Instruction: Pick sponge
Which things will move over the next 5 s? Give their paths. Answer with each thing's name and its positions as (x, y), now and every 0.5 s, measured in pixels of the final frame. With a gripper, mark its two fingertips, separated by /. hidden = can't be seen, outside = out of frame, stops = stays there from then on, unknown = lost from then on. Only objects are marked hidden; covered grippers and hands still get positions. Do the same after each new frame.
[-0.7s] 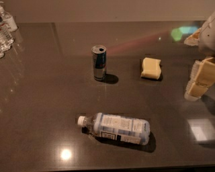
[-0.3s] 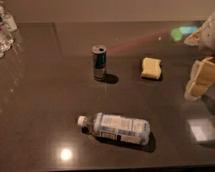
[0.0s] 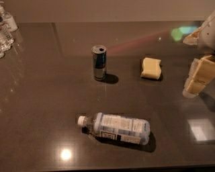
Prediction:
yellow sponge: (151, 69) (151, 69) (151, 69) (151, 69) (151, 69) (151, 69) (151, 69) (148, 70) (146, 68) (146, 62) (147, 52)
robot gripper: (188, 96)/(184, 41) (184, 89)/(183, 40) (177, 85)/(178, 42) (169, 83)/(171, 45) (163, 83)/(166, 51) (158, 83)/(162, 53) (156, 84)/(160, 54) (151, 81)/(153, 61) (150, 77)/(150, 61) (150, 72)/(150, 56) (152, 62)/(150, 44)

